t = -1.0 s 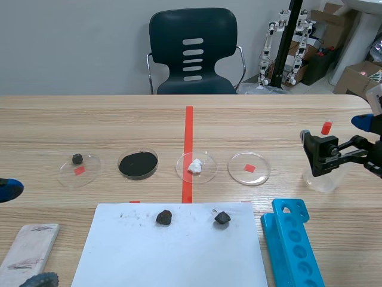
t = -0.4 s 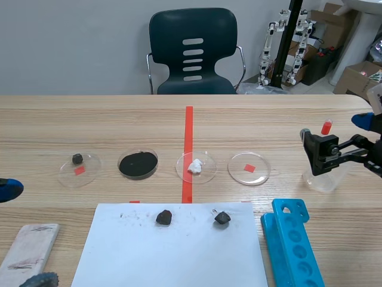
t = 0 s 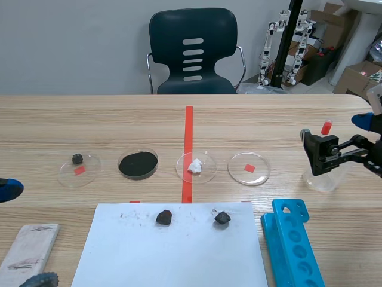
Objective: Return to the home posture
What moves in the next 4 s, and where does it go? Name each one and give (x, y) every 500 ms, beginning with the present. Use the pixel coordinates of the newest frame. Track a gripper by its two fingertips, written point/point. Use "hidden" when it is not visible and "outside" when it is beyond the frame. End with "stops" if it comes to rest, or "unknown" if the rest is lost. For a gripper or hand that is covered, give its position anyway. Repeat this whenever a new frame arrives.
robot's right gripper: (306, 133)/(354, 120) (296, 142)/(348, 119) (282, 193)/(338, 154) (267, 237)/(323, 173) (264, 242)/(320, 174) stops

